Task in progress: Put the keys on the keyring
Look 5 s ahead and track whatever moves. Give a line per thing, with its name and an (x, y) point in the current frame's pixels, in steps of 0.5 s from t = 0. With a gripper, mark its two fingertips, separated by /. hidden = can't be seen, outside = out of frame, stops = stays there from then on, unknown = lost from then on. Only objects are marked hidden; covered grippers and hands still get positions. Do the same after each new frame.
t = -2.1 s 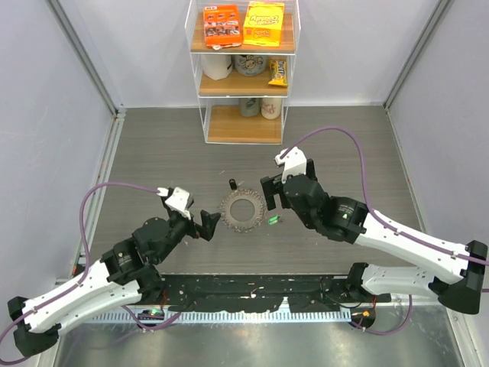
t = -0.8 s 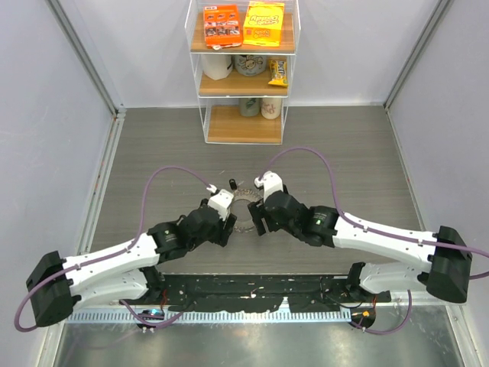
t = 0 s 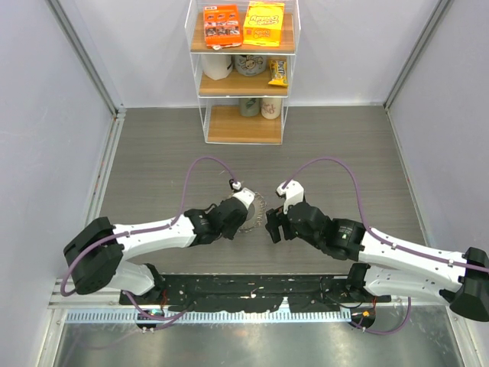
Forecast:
metal disc with keyrings: (242, 210) (244, 210) (244, 210) (244, 210) (244, 212) (244, 226) (245, 273) (246, 278) (250, 281) (248, 287) (246, 286)
key with black head: (233, 185) (233, 185) (233, 185) (233, 185) (233, 185) hidden (232, 266) hidden hidden hidden hidden
robot's left gripper: (228, 221)/(233, 225) (226, 224)/(231, 227) (227, 223)/(234, 228) (228, 224)/(230, 226) (228, 224)/(228, 224) (233, 223)/(233, 223) (244, 250)/(244, 250) (248, 268)/(248, 268) (250, 271)/(250, 271) stops
robot's right gripper: (267, 226)/(286, 215) (266, 228)/(285, 217) (266, 229)/(285, 218) (266, 229)/(285, 218) (267, 229)/(286, 218) (269, 236)/(286, 223) (254, 256)/(265, 236) (256, 272)/(259, 251) (254, 281)/(255, 261) (252, 280)/(253, 264) (252, 275)/(252, 272)

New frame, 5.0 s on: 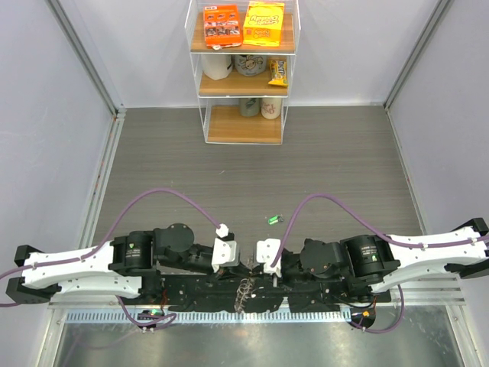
metal disc with keyrings: (245, 286) (251, 283) (251, 278) (247, 278) (243, 278) (244, 278) (247, 281) (245, 283) (246, 287) (248, 293) (249, 296)
robot's left gripper: (250, 274)/(250, 274) (251, 267)/(250, 276) (247, 255)/(247, 270) (247, 251)/(247, 264) (245, 252)/(245, 263) (245, 255)/(245, 263) (246, 260)/(245, 268) (244, 261)/(244, 268) (245, 263)/(244, 270) (246, 265)/(246, 271) (245, 267)/(244, 272)
robot's right gripper: (252, 275)/(252, 272) (253, 274)/(253, 273) (254, 267)/(254, 267) (249, 264)/(249, 263) (247, 262)/(247, 261) (245, 262)/(245, 261) (245, 262)/(245, 262) (245, 262)/(245, 262) (246, 262)/(246, 262) (245, 263)/(245, 262) (242, 263)/(242, 263)

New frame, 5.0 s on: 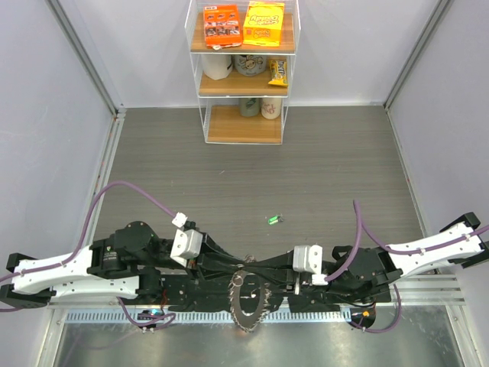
metal disc with keyrings: (249, 296) (250, 297) (250, 295) (253, 290) (259, 277) (255, 265) (246, 260) (242, 255) (241, 255) (235, 257) (241, 256)
robot's left gripper: (245, 267)/(244, 272) (244, 270)/(244, 270) (243, 270)/(243, 270) (250, 268)/(250, 268) (249, 263)/(249, 263) (243, 254)/(243, 254) (238, 244)/(238, 244) (234, 240)/(234, 240) stops
robot's right gripper: (242, 263)/(242, 263) (240, 263)/(240, 263) (239, 264)/(239, 263) (253, 266)/(258, 246) (267, 259)/(273, 240) (272, 244)/(282, 227) (281, 217)/(295, 208) (277, 223)/(291, 217) (276, 216)/(288, 212) (275, 212)/(283, 210) (274, 213)/(282, 210)

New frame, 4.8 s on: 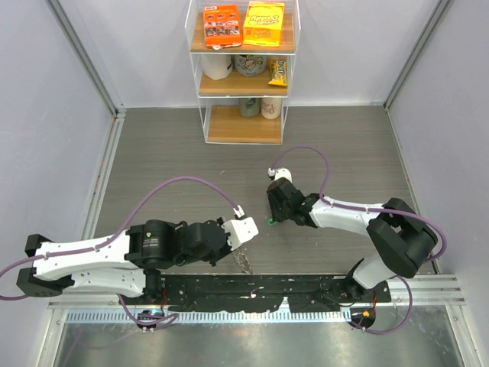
key with green tag: (275, 219) (275, 219) (275, 222) (271, 225) (269, 227) (269, 228) (269, 228) (269, 228) (270, 227) (274, 214) (277, 224)
robot's right gripper: (274, 212)/(282, 210) (274, 213)/(282, 210) (277, 215)/(281, 214) (280, 216)/(281, 216) (272, 218)/(284, 215) (270, 224)/(283, 223) (269, 221)/(279, 221) (270, 220)/(276, 220) (272, 219)/(272, 219) (276, 213)/(276, 213) (280, 216)/(280, 216)

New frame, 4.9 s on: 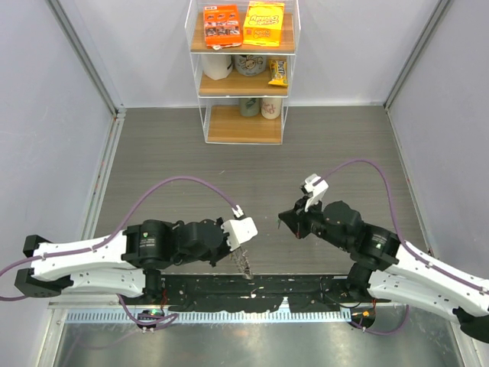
key with green tag: (279, 222) (266, 239) (256, 249) (249, 248) (248, 248) hidden hidden (249, 245) (249, 246) (249, 248) (246, 249)
robot's right gripper: (280, 215)/(281, 215) (268, 238)/(268, 238) (257, 244)/(257, 243) (249, 243)/(249, 243) (248, 243)/(248, 242) (245, 240)/(245, 240) (244, 238)/(245, 238) (248, 238)/(248, 238) (248, 238)/(249, 237) (250, 240)/(250, 240) (246, 243)/(246, 242)

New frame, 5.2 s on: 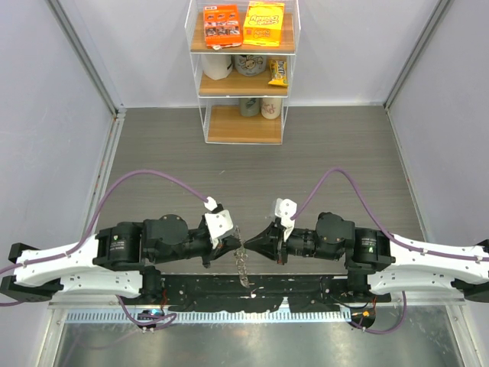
robot's right gripper: (245, 244)/(245, 244) (251, 243)/(251, 242) (251, 243)/(251, 243) (248, 242)/(248, 242) (246, 242)/(246, 242) (245, 241)/(245, 241) (243, 242)/(243, 241) (244, 241)/(245, 237) (244, 243)/(247, 234) (247, 254)/(250, 238) (247, 259)/(248, 240)

